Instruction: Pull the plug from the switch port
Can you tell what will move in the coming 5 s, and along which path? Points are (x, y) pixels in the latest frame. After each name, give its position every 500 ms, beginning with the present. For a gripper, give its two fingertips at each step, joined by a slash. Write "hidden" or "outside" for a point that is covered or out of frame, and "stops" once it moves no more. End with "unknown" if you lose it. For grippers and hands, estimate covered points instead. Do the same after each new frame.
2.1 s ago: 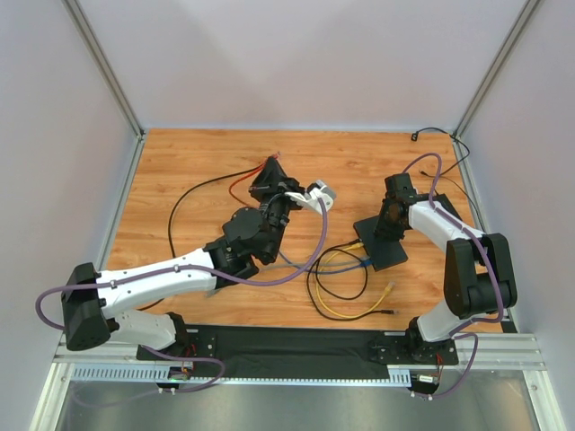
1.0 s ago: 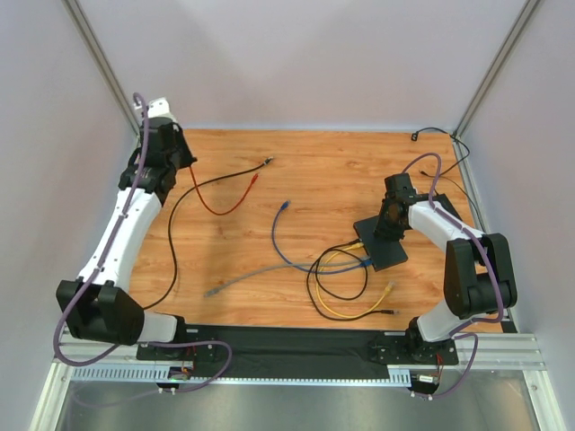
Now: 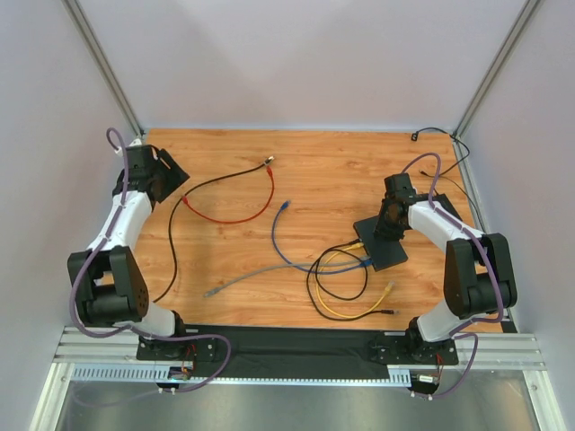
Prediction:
robot's left gripper: (173, 189)/(188, 176) (283, 185)/(297, 186) (335, 228)/(344, 229) (348, 234)/(354, 234) (351, 239)/(358, 238) (355, 238)/(360, 236) (356, 239)/(362, 237) (358, 240)/(359, 240) (358, 239)/(358, 239) (350, 240)/(350, 240) (335, 228)/(335, 228)

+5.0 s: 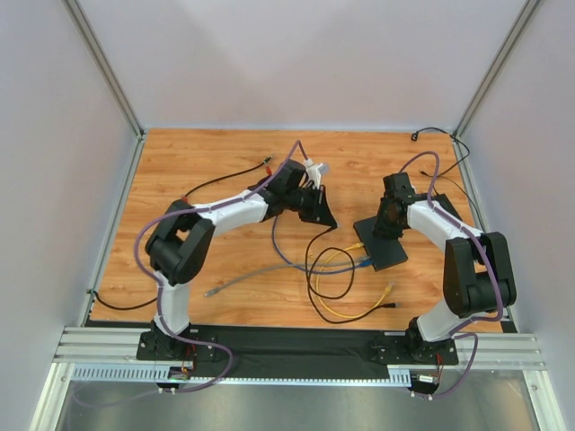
thin black ethernet cable: (333, 280) (310, 266) (277, 238) (250, 220) (243, 223) stops
robot's left gripper: (335, 225)/(335, 225) (306, 195)/(306, 195) (235, 146)/(235, 146) (216, 153)/(216, 153) (203, 154)/(222, 149) (327, 208)/(336, 210) (352, 236)/(359, 237) (350, 242)/(358, 242) (356, 242)/(362, 242) (358, 244)/(363, 243) (360, 244)/(360, 244)

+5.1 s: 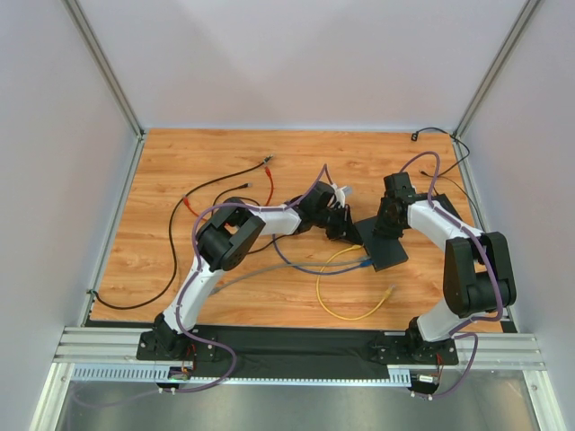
yellow ethernet cable: (349, 288) (348, 291) (345, 293) (340, 285) (319, 255) (267, 241) (238, 221) (229, 213) (232, 210) stops
robot's left gripper: (360, 244)/(360, 244) (361, 245)/(361, 245) (355, 251)/(355, 251) (339, 237)/(339, 237) (301, 204)/(301, 204) (235, 172)/(235, 172) (200, 153)/(200, 153) (202, 157)/(202, 157) (207, 171)/(222, 169) (309, 191)/(320, 196) (351, 243)/(360, 245)

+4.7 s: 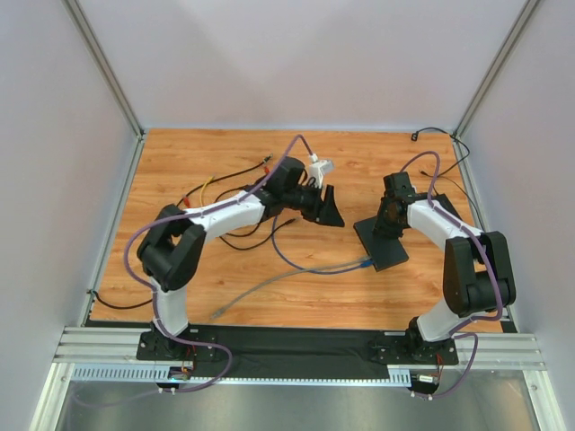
grey ethernet cable: (286, 279) (286, 279) (286, 279) (286, 279) (286, 281) (286, 281) (282, 284) (273, 284) (260, 257) (240, 233) (217, 228)
robot's left gripper: (334, 221)/(344, 224) (356, 250)/(364, 252) (355, 255)/(364, 256) (364, 257)/(371, 256) (367, 257)/(370, 256) (368, 257)/(369, 257) (368, 257)/(368, 257) (351, 254)/(351, 254) (327, 213)/(327, 214) (290, 140)/(290, 140) (261, 163)/(263, 163)

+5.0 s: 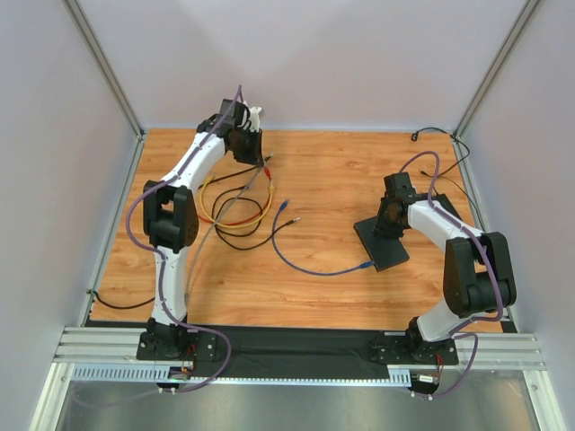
blue ethernet cable: (307, 251) (307, 251) (307, 251) (307, 251) (307, 251) (307, 251) (307, 251) (307, 252) (306, 258) (305, 259) (296, 259)
robot's left gripper: (262, 164)/(264, 165) (260, 160)/(270, 160) (331, 225)/(339, 227) (361, 255)/(367, 255) (365, 257)/(371, 257) (364, 262)/(371, 262) (366, 262)/(372, 262) (368, 263)/(370, 263) (368, 263)/(370, 263) (366, 265)/(367, 265) (352, 263)/(352, 263)

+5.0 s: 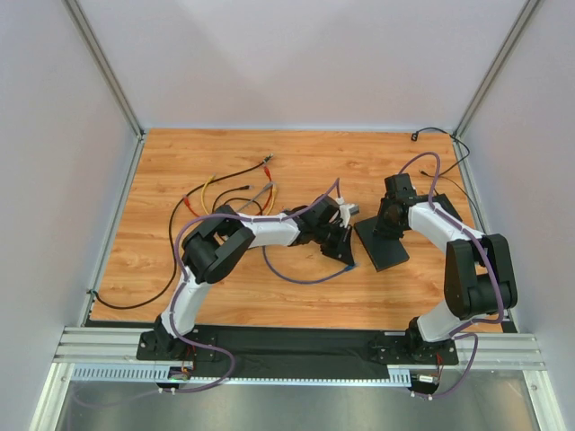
blue ethernet cable: (296, 260) (278, 243) (275, 238) (285, 242) (294, 246) stops
black network switch: (381, 242) (381, 242) (381, 242) (381, 242) (381, 242) (381, 242) (381, 243) (383, 245) (383, 233) (385, 224) (387, 222)
robot's left gripper: (352, 263)/(352, 263) (319, 218)/(319, 218) (304, 202)/(305, 202) (286, 197)/(298, 195) (312, 209)/(321, 211) (349, 211)/(349, 211) (356, 215)/(356, 215) (357, 228)/(357, 228) (356, 230)/(356, 230) (363, 239)/(363, 239) (342, 229)/(342, 229)
robot's right gripper: (376, 235)/(382, 237) (376, 235)/(381, 237) (376, 235)/(381, 236) (376, 235)/(381, 236) (376, 235)/(381, 237) (400, 247)/(401, 247) (409, 276)/(409, 276) (400, 270)/(400, 270) (408, 254)/(408, 254) (394, 208)/(394, 208) (394, 201)/(394, 202)

